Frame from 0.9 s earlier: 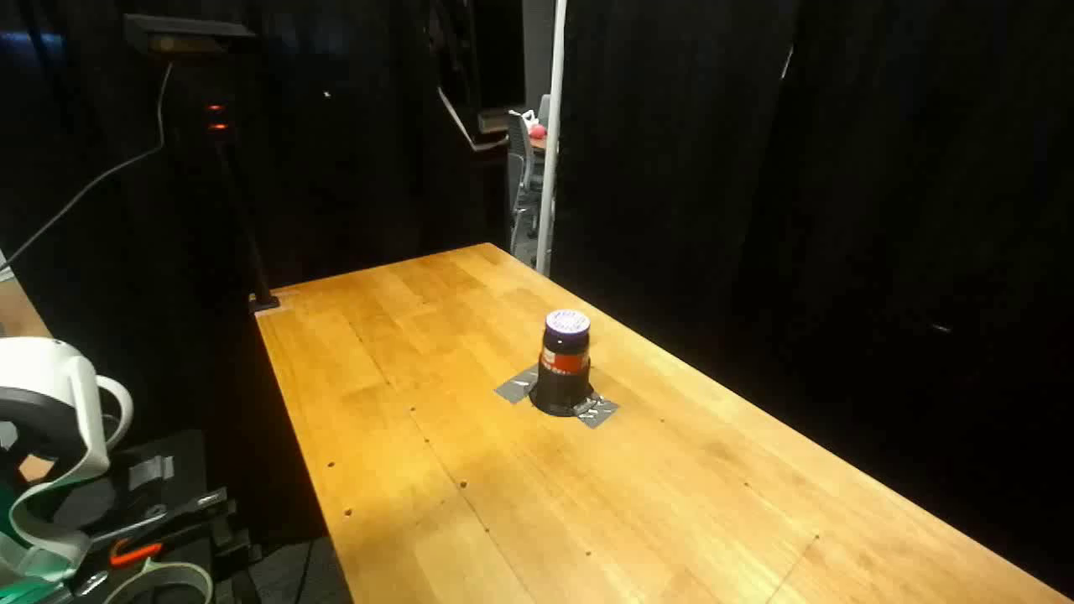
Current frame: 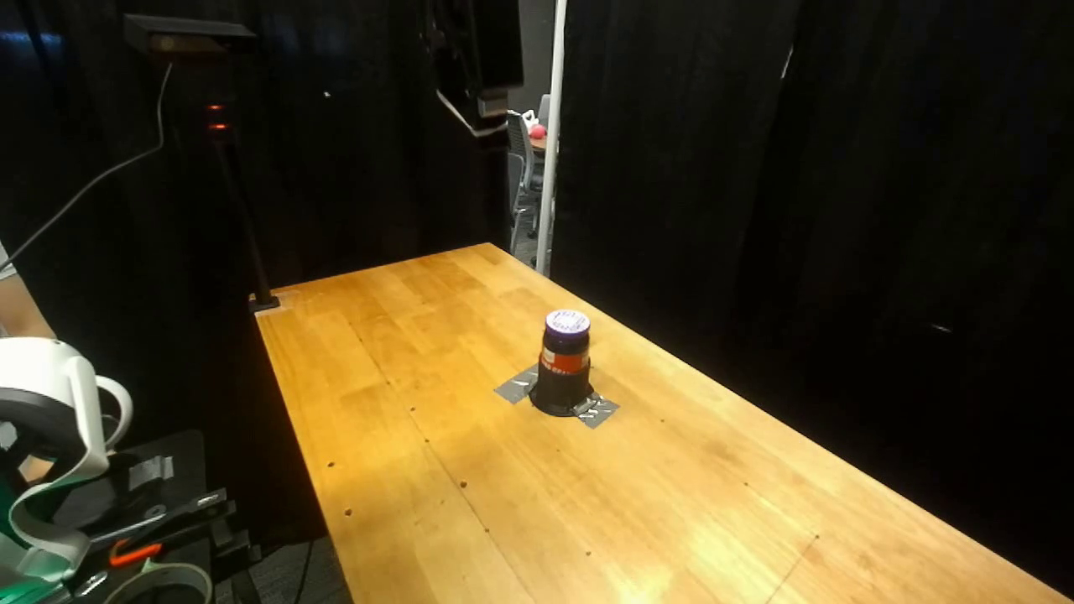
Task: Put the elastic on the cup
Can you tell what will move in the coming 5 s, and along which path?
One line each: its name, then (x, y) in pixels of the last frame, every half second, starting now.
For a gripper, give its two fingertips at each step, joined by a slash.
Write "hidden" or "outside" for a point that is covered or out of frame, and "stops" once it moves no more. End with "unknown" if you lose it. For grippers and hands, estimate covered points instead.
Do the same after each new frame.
thin elastic band: (470, 116) (505, 174) (540, 232) (565, 281) (577, 306) (589, 321) (583, 332) (566, 330) (552, 344) (550, 349) (548, 339)
gripper: (495, 150)/(459, 113) (504, 181)/(468, 159) (561, 250)/(522, 227) (587, 302)/(550, 280) (598, 321)/(563, 297) (608, 338)/(574, 313) (601, 350)/(569, 324) (580, 351)/(551, 325) (556, 368)/(532, 336) (551, 371)/(534, 347) (537, 357)/(534, 352)

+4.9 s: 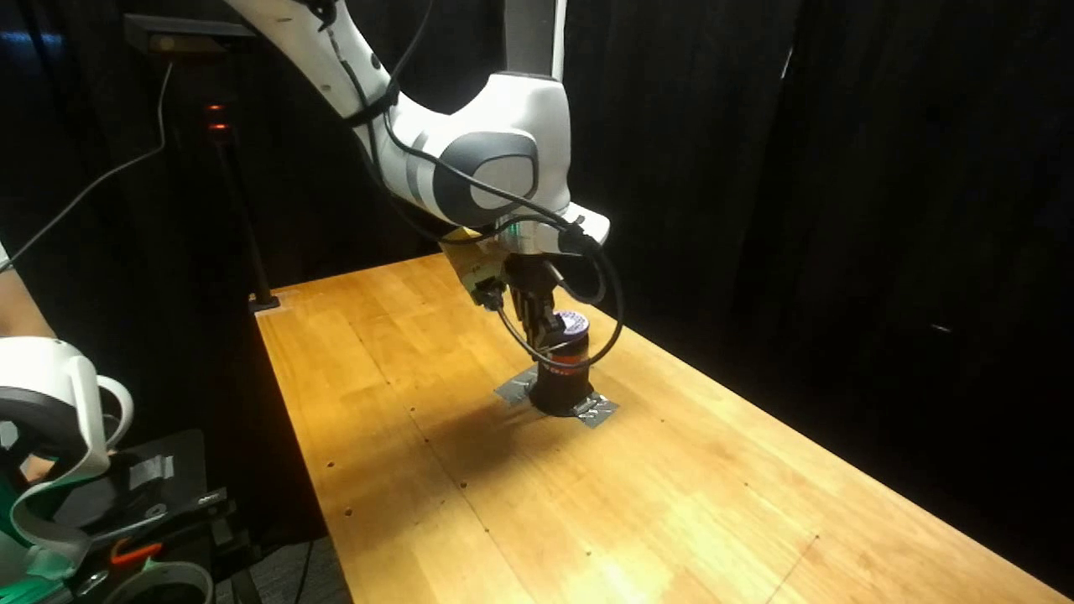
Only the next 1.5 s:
gripper: (539, 359)/(534, 351) (539, 356)/(535, 351) (539, 344)/(536, 339) (540, 327)/(537, 322)

